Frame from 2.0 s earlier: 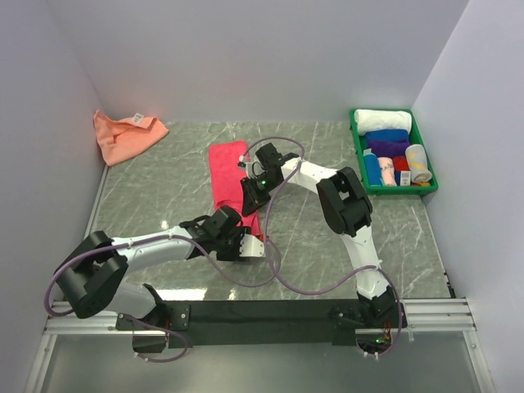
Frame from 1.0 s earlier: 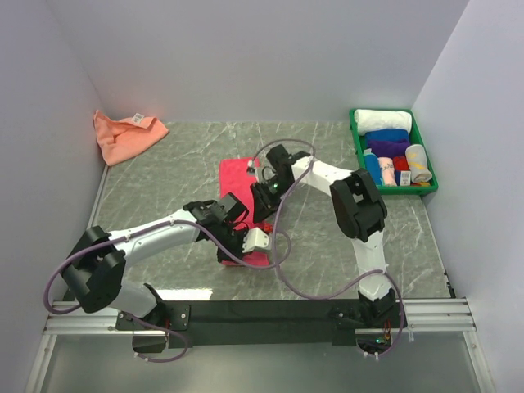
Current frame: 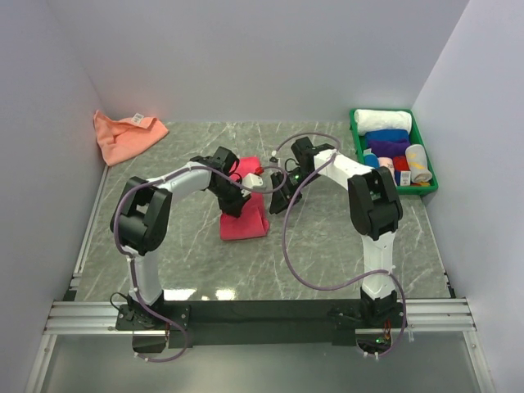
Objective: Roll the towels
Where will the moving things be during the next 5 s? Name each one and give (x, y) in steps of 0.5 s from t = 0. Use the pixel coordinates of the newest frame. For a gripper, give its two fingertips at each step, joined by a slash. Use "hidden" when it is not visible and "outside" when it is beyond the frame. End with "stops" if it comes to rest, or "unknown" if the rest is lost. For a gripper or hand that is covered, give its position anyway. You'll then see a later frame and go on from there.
robot's left gripper: (239, 215)/(240, 217) (237, 203)/(240, 213) (212, 195)/(218, 201) (222, 207)/(226, 216) (224, 221)/(226, 224) (233, 223)/(235, 239) (237, 234)/(237, 243) (239, 240)/(239, 240) (239, 237)/(239, 237) stops
robot's right gripper: (270, 212)/(274, 212) (267, 205)/(271, 205) (245, 215)/(249, 214) (254, 225)/(258, 225) (255, 226)/(257, 226) (256, 227)/(257, 227) (256, 227)/(257, 227) (259, 219)/(266, 218) (305, 176)/(323, 163) (264, 246)/(267, 226) (251, 246)/(252, 231)

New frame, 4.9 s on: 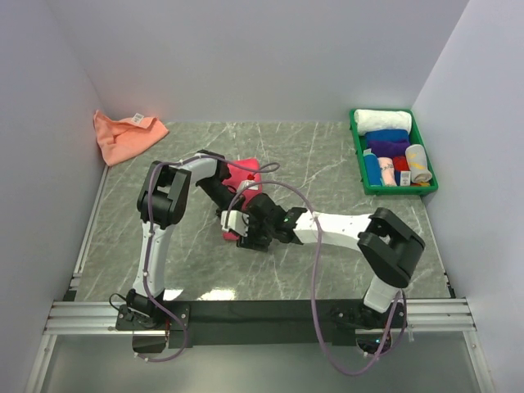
pink-red towel: (242, 201) (233, 203) (230, 211) (230, 214) stops
robot's left gripper: (238, 235)/(238, 235) (229, 238)/(229, 238) (200, 203)/(205, 206) (163, 168)/(182, 188) (203, 229)/(204, 254) (221, 247)/(218, 264) (223, 247)/(221, 256) (227, 250)/(227, 250) (228, 247)/(228, 247) stops
robot's right gripper: (251, 245)/(252, 228) (241, 235)/(241, 235) (235, 249)/(235, 249) (235, 248)/(235, 248) (234, 254)/(234, 254) (234, 254)/(234, 254) (235, 254)/(235, 254) (252, 233)/(255, 233) (310, 205)/(314, 203) (286, 244)/(290, 234) (241, 250)/(243, 237)

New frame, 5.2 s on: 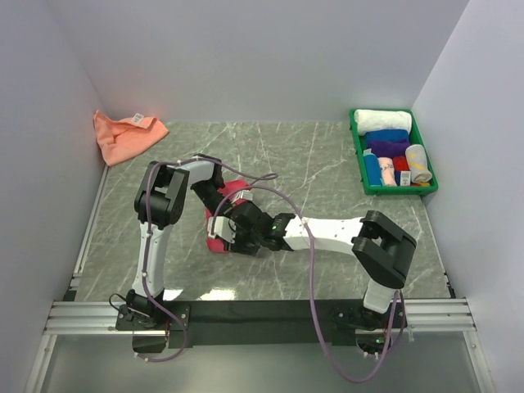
pink-red towel: (229, 217) (227, 217) (224, 223) (224, 227) (225, 227) (224, 226) (223, 224) (221, 223) (220, 223) (219, 229) (217, 237)
robot's left gripper: (229, 245)/(229, 245) (223, 241)/(225, 241) (185, 203)/(188, 205) (198, 233)/(199, 249) (217, 245)/(215, 260) (217, 253)/(217, 253) (219, 245)/(219, 246) (220, 243)/(220, 243) (219, 243)/(220, 243) (203, 218)/(206, 220) (181, 221)/(185, 231)
robot's right gripper: (239, 249)/(240, 237) (234, 246)/(234, 246) (228, 252)/(228, 252) (227, 254)/(227, 254) (227, 253)/(227, 253) (245, 231)/(251, 231) (280, 211)/(287, 203) (238, 248)/(241, 235) (231, 247)/(232, 239) (230, 244)/(230, 244) (224, 252)/(225, 251)

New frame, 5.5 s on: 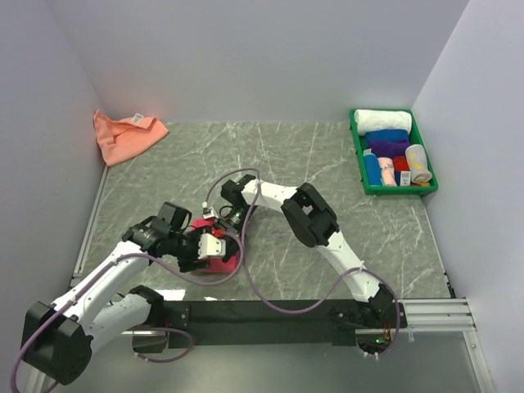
pink-red towel: (215, 246) (216, 246) (218, 242) (217, 242) (217, 241) (217, 240) (216, 240) (223, 250) (226, 261) (228, 260) (232, 259)
robot's left gripper: (206, 246)/(205, 266) (214, 260)/(213, 264) (216, 258)/(216, 258) (217, 251)/(217, 251) (217, 249)/(217, 249) (216, 246)/(217, 246) (174, 196)/(179, 199) (175, 228)/(179, 240) (209, 248)/(206, 267) (225, 260)/(222, 272) (227, 265)/(227, 266)
robot's right gripper: (225, 263)/(226, 263) (227, 261)/(228, 261) (267, 212)/(274, 210) (268, 218)/(277, 207) (227, 265)/(228, 244) (224, 250)/(224, 250) (224, 248)/(224, 245) (230, 262)/(232, 261) (234, 268)/(236, 268) (234, 266)/(236, 267) (251, 240)/(261, 236)

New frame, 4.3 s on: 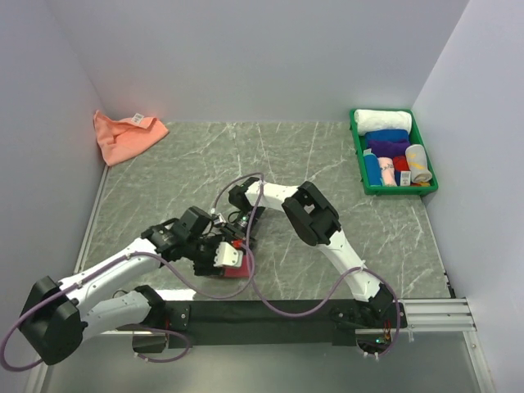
pink-red towel: (226, 261) (231, 259) (231, 258) (232, 247) (232, 247) hidden hidden (275, 221) (342, 190) (379, 157) (381, 159)
robot's left gripper: (224, 253)/(220, 272) (228, 264)/(228, 264) (228, 258)/(228, 259) (230, 243)/(230, 243) (230, 243)/(230, 243) (229, 241)/(229, 241) (210, 220)/(212, 220) (185, 174)/(196, 185) (211, 171)/(221, 185) (217, 167)/(228, 180) (214, 180)/(225, 192)
robot's right gripper: (234, 267)/(236, 267) (241, 259)/(249, 258) (282, 205)/(293, 198) (290, 220)/(300, 207) (238, 260)/(241, 239) (231, 254)/(231, 240) (230, 248)/(232, 237) (270, 224)/(276, 219) (340, 189)/(348, 190) (378, 154)/(387, 156) (381, 159)/(389, 161)

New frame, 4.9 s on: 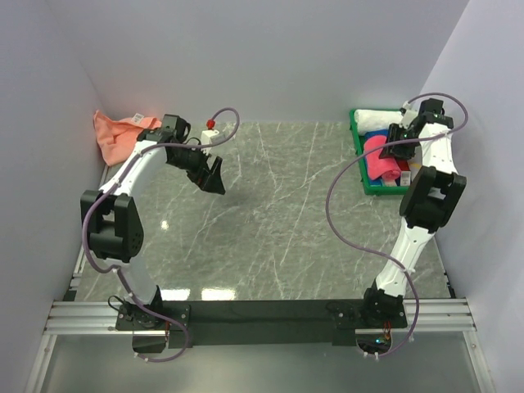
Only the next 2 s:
robot's left gripper: (214, 180)/(225, 192) (196, 168)/(209, 175) (157, 131)/(179, 136) (136, 142)/(158, 147) (147, 151)/(170, 155)
robot's right gripper: (381, 158)/(389, 160) (380, 160)/(391, 163) (377, 151)/(398, 157) (374, 172)/(399, 168) (352, 190)/(375, 183)

